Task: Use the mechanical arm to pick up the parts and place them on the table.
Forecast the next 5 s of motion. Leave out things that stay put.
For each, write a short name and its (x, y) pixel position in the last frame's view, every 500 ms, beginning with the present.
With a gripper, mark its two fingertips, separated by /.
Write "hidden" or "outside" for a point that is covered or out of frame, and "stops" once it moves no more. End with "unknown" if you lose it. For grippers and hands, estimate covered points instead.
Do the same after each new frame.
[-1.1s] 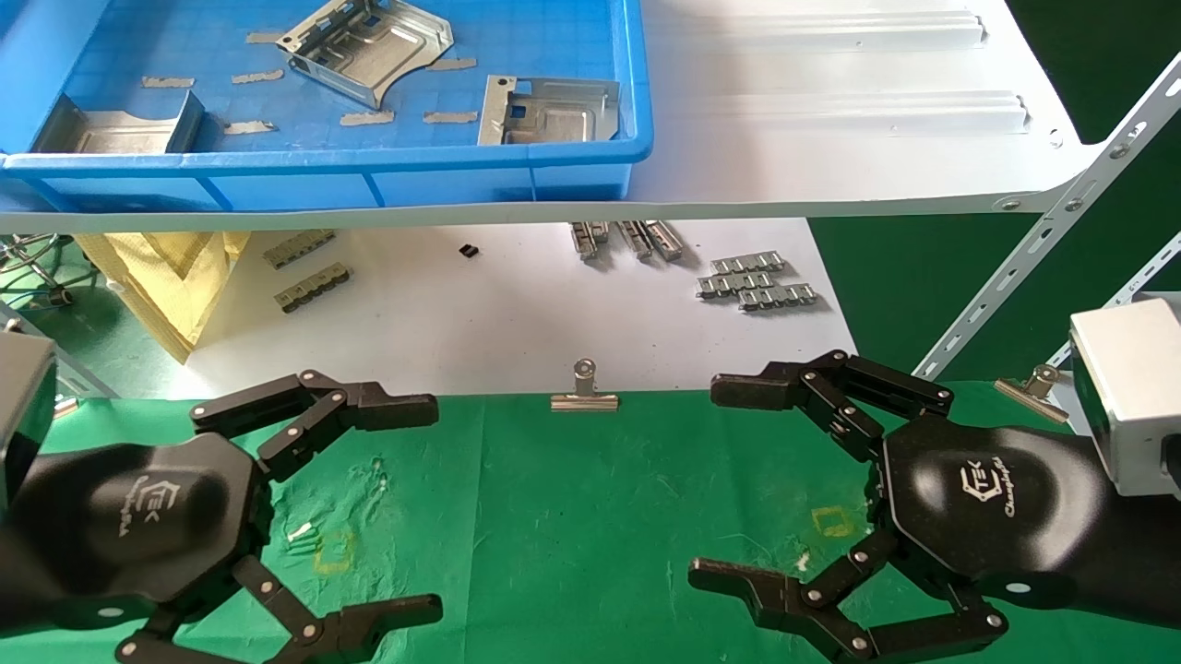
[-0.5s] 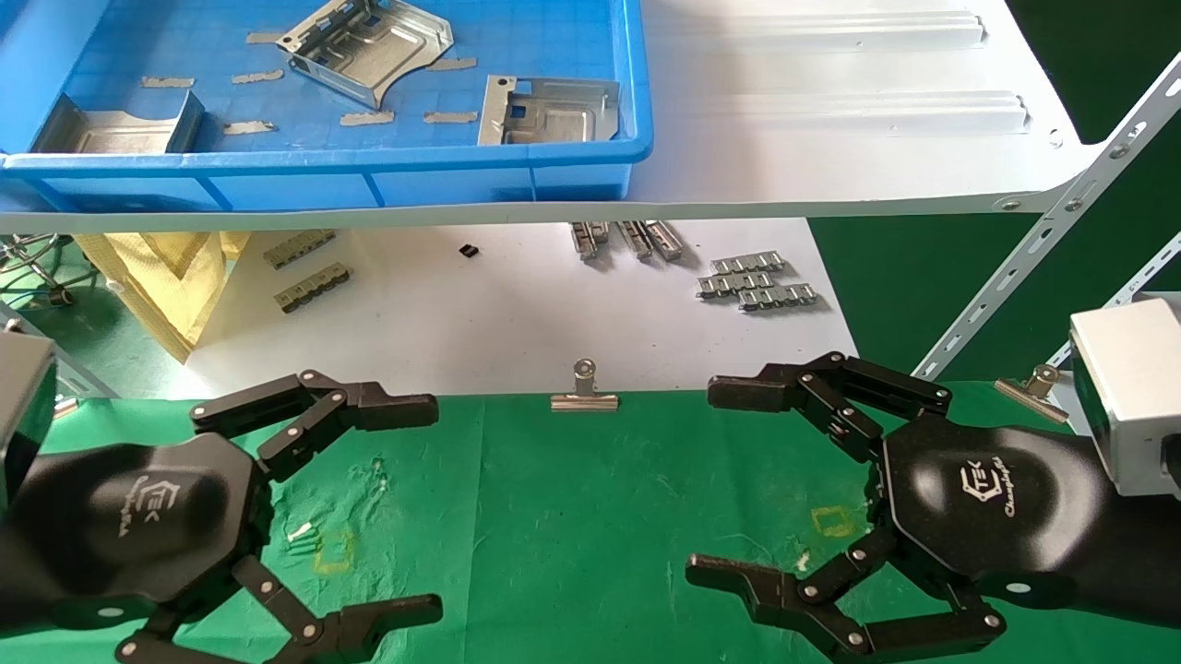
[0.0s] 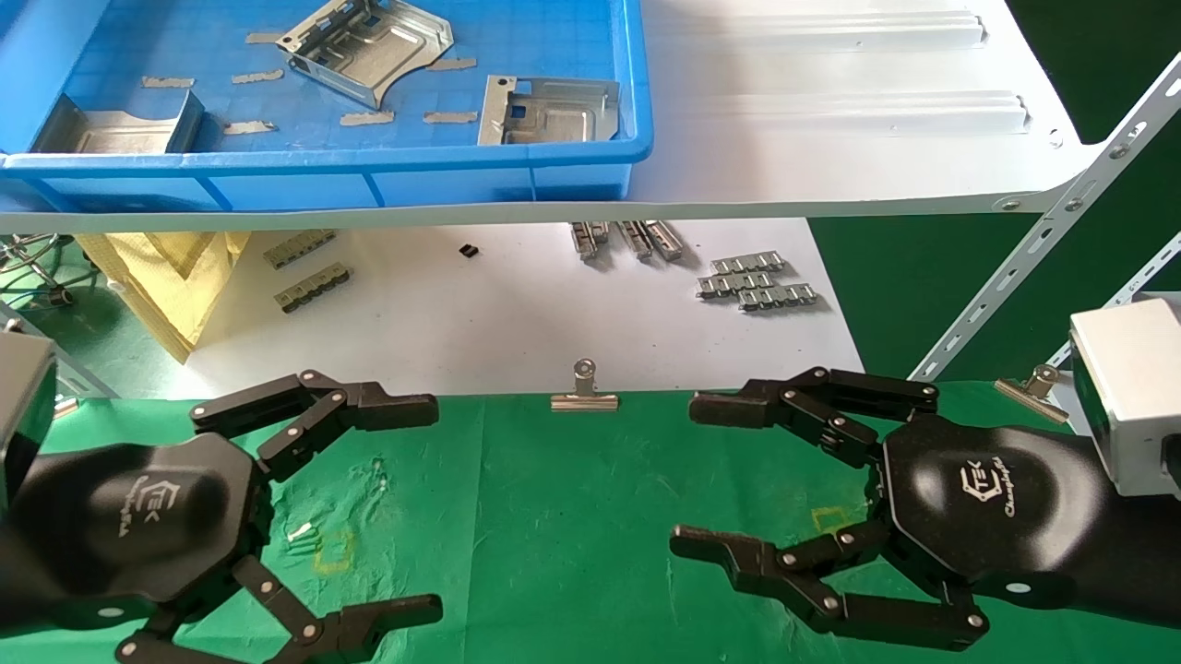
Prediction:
silver stamped metal bracket: (369, 46) (369, 46) (369, 46) (369, 46) (369, 46) (369, 46) (370, 46) (374, 41) (400, 64) (439, 109) (354, 411)
robot's left gripper: (436, 583)/(431, 419) (436, 583)/(431, 419) (437, 574)/(432, 409) (424, 147)/(375, 49) outside (362, 10)/outside (361, 8)/outside outside outside (439, 6)/outside (400, 312)/(399, 296)
robot's right gripper: (688, 549)/(696, 406) (673, 506)/(678, 437) (670, 478)/(671, 461) (670, 474)/(671, 465) (671, 489)/(673, 451) (679, 531)/(687, 418) (696, 565)/(704, 396) (702, 575)/(710, 391) stops

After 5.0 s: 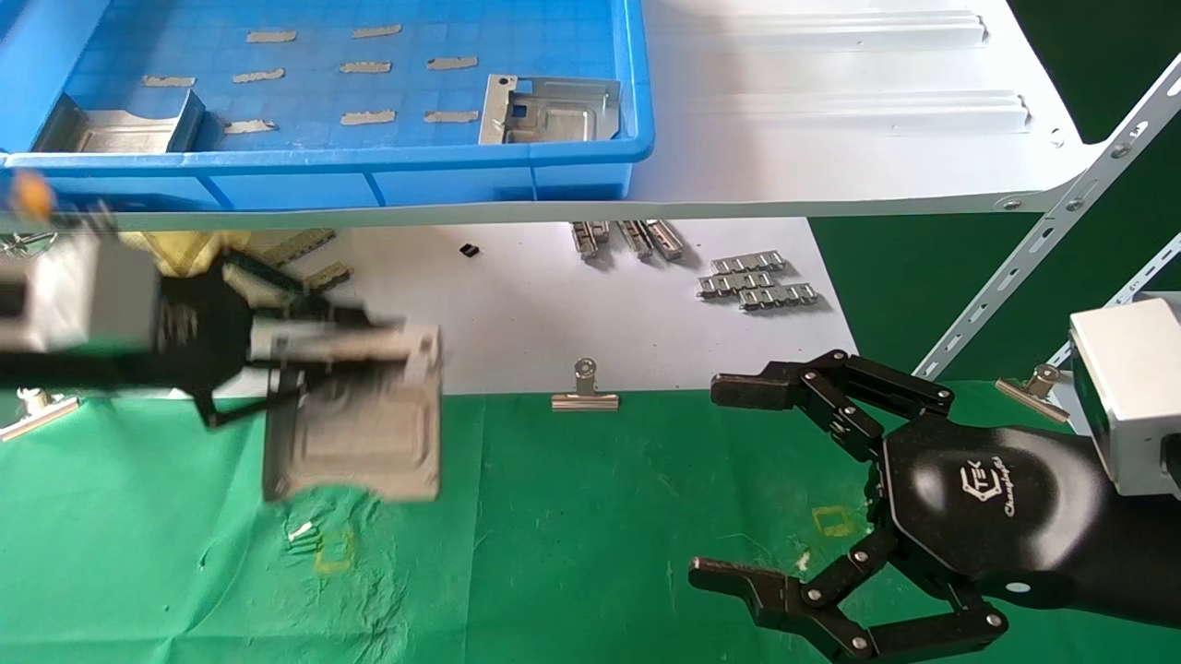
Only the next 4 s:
silver stamped metal bracket: (354, 411) (328, 532) (328, 550) stops
robot's left gripper: (400, 312)/(399, 296) (368, 470)/(370, 457) (368, 484)/(370, 468) (401, 422)/(395, 381) (400, 418)/(383, 342) (412, 440)/(393, 342) (425, 461)/(408, 351) (432, 498)/(419, 371) (436, 565)/(430, 409)

